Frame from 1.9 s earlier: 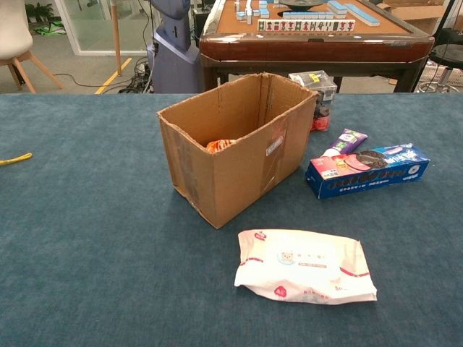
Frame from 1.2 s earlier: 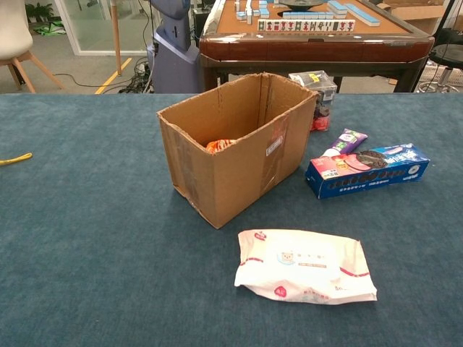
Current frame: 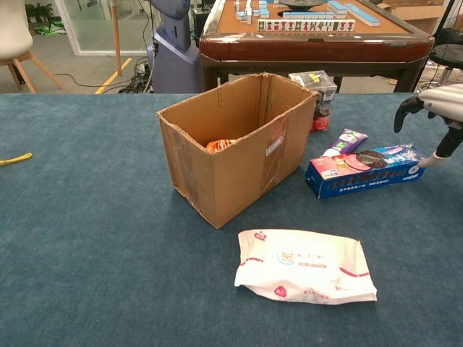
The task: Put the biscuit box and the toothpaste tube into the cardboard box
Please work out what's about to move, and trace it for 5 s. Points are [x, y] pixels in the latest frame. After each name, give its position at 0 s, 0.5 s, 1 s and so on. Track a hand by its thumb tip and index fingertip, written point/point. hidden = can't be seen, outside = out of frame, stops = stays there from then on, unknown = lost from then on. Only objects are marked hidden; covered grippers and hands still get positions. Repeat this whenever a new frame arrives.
blue and pink biscuit box: [367, 171] [367, 171] [367, 171] [365, 161] [371, 113] [338, 59] [290, 47] [267, 64] [245, 116] [237, 131] [237, 131]
five-fingered robot hand: [419, 166]/[397, 131] [395, 176]/[372, 143] [385, 180]/[368, 151] [378, 171]/[367, 143] [387, 126]/[373, 90] [357, 72]/[341, 34] [309, 58]/[295, 22] [286, 72]/[269, 36] [284, 77]/[253, 34] [327, 79]/[293, 28] [373, 107]/[340, 63]

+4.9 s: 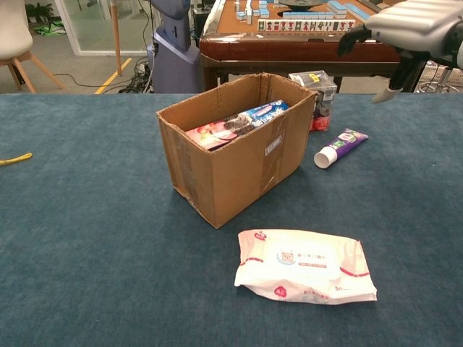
purple toothpaste tube with white cap: [340, 148] [340, 148] [340, 148] [340, 148] [339, 148] [341, 146] [342, 126] [348, 90] [333, 53] [300, 37] [288, 59]
five-fingered robot hand: [374, 100]/[341, 55] [367, 131]/[338, 96] [357, 156]/[333, 129] [339, 159]/[319, 136] [334, 161]/[320, 144] [336, 159]/[326, 144] [348, 134]/[338, 116] [364, 93]/[355, 71] [350, 58]/[342, 31] [318, 42]/[309, 13] [307, 64]/[296, 36]

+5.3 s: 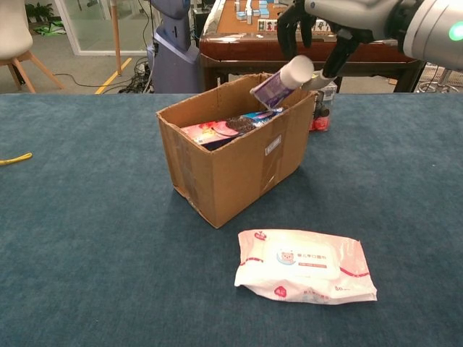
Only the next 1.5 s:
purple toothpaste tube with white cap: [282, 82] [250, 121] stops
five-fingered robot hand: [303, 87]/[289, 59] [296, 81]/[293, 26] [430, 67]/[409, 15] outside

